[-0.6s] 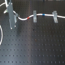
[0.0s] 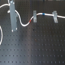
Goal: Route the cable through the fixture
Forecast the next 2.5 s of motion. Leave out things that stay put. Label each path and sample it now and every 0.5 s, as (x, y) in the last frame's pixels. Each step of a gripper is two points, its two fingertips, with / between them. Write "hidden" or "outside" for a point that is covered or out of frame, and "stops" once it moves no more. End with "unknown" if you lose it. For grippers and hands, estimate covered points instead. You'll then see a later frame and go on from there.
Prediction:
white cable with colored tape: (25, 25) (25, 27) (25, 27) (25, 28) (25, 28) (24, 27)
robot gripper: (13, 12)/(14, 10) (13, 12)/(14, 11) (13, 13)/(14, 11) (13, 13)/(14, 11) (13, 14)/(14, 12) (12, 14)/(14, 12)

